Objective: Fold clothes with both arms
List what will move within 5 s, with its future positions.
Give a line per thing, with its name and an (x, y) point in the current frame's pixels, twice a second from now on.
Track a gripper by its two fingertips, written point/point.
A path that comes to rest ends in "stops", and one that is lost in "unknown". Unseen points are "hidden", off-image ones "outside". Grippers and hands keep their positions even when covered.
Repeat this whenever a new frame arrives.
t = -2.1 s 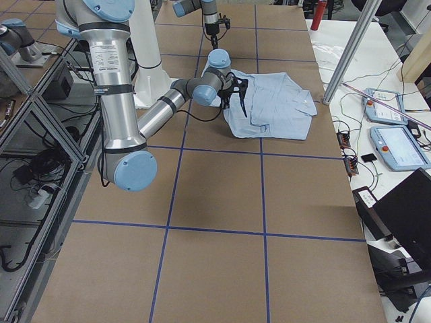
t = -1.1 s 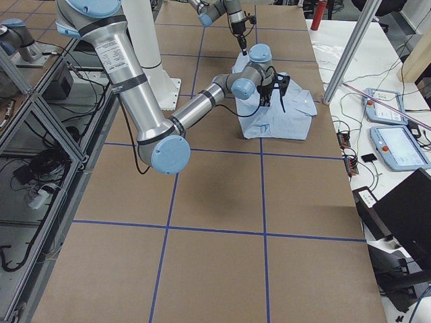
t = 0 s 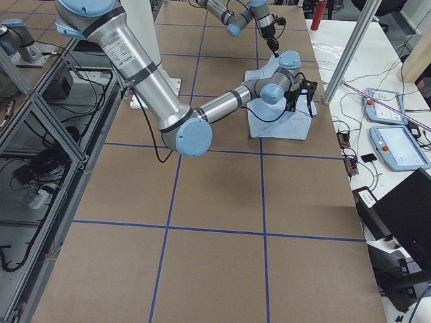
light blue shirt: (280, 104) (280, 105) (280, 105) (280, 106) (280, 106) (280, 106) (280, 106) (280, 106) (280, 106) (280, 106) (267, 111)
robot's left gripper: (277, 59)/(277, 59) (281, 63)/(281, 63) (282, 66)/(282, 66) (282, 66)/(283, 67) (280, 63)/(284, 65) (280, 61)/(285, 63) (279, 61)/(285, 62) stops
robot's right gripper: (293, 111)/(293, 111) (299, 110)/(299, 110) (300, 115)/(300, 115) (298, 114)/(297, 116) (295, 115)/(292, 126) (272, 124)/(269, 138) (260, 129)/(258, 142) (262, 130)/(260, 139) (262, 130)/(260, 139) (261, 134)/(260, 139) (251, 135)/(251, 135)

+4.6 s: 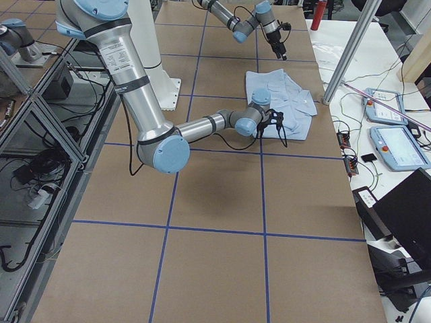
light blue shirt: (280, 106) (263, 113) (245, 121) (233, 125) (225, 126) (219, 127) (219, 127) (219, 127) (219, 127) (219, 127) (222, 125)
robot's left gripper: (279, 60)/(284, 61) (278, 57)/(283, 59) (276, 54)/(280, 55) (275, 53)/(279, 54) (273, 54)/(277, 54) (249, 70)/(254, 71) (229, 85)/(234, 87) (229, 88)/(234, 92) (229, 90)/(234, 94) (230, 91)/(234, 94) (233, 93)/(233, 94)
robot's right gripper: (260, 136)/(260, 137) (245, 134)/(245, 134) (213, 132)/(213, 132) (173, 124)/(173, 124) (170, 113)/(170, 119) (199, 100)/(199, 115) (210, 99)/(211, 116) (211, 99)/(212, 116) stops

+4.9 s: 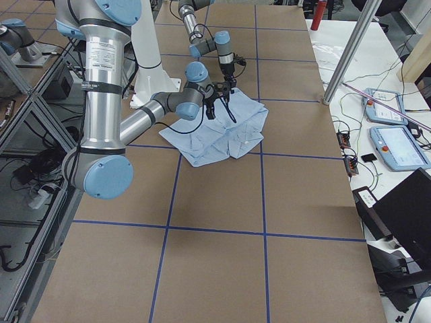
light blue shirt: (219, 127) (235, 117) (251, 106) (256, 103) stops
robot's left gripper: (232, 94)/(233, 94) (249, 83)/(249, 83) (280, 76)/(280, 76) (292, 78)/(292, 78) (292, 72)/(295, 76) (277, 62)/(279, 66) (262, 52)/(264, 55) stops
robot's right gripper: (214, 100)/(214, 117) (218, 100)/(218, 117) (221, 101)/(221, 117) (223, 102)/(222, 119) (226, 101)/(226, 118) (237, 89)/(237, 103) (244, 83)/(247, 95) (245, 83)/(249, 91) (241, 86)/(245, 93) (241, 91)/(244, 96) (240, 92)/(244, 97)

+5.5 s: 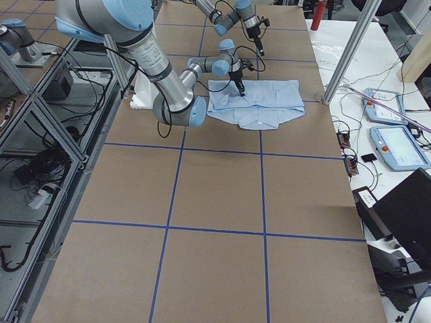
robot's left gripper: (261, 54)/(263, 57) (261, 54)/(263, 57) (262, 54)/(263, 57) (263, 55)/(264, 57) (262, 55)/(264, 58) (262, 56)/(264, 58) (261, 56)/(263, 58) (245, 62)/(247, 64) (220, 75)/(224, 78) (213, 80)/(217, 85) (210, 82)/(213, 87)
robot's right gripper: (241, 94)/(243, 96) (242, 94)/(243, 94) (246, 97)/(246, 97) (249, 110)/(250, 110) (245, 120)/(245, 120) (243, 122)/(244, 124) (243, 109)/(246, 119) (240, 98)/(241, 110) (237, 92)/(236, 105) stops

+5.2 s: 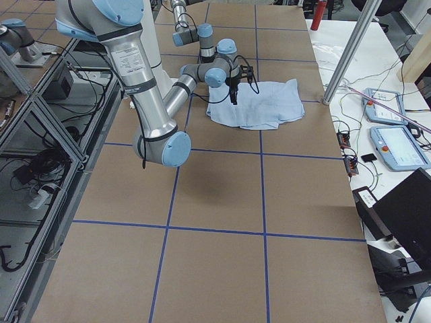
robot's right gripper: (236, 91)/(235, 104) (236, 92)/(235, 105) (236, 92)/(235, 105) (235, 91)/(233, 104) (221, 91)/(216, 103) (216, 97)/(209, 108) (218, 104)/(209, 113) (218, 105)/(209, 115) (217, 107)/(208, 116) (216, 108)/(210, 115) (214, 110)/(214, 110)

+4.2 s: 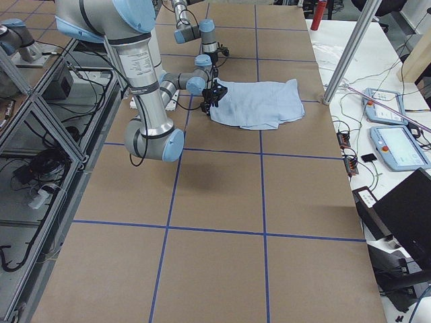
light blue shirt: (257, 104) (257, 104) (257, 103) (253, 102) (243, 100) (233, 98) (237, 98) (241, 98) (244, 98) (246, 99) (248, 100)
robot's left gripper: (215, 84)/(215, 84) (215, 84)/(215, 84) (215, 84)/(215, 84) (214, 80)/(214, 80) (202, 71)/(202, 71) (191, 68)/(191, 68) (203, 62)/(203, 62) (232, 67)/(232, 67) (248, 67)/(248, 67) (256, 70)/(256, 70) (262, 72)/(262, 72)
robot's right gripper: (217, 106)/(208, 115) (214, 110)/(212, 113) (215, 108)/(215, 108) (215, 98)/(215, 99) (205, 90)/(205, 90) (194, 83)/(194, 83) (208, 85)/(208, 85) (233, 86)/(233, 87) (251, 90)/(251, 90) (259, 91)/(259, 91) (262, 94)/(262, 94)

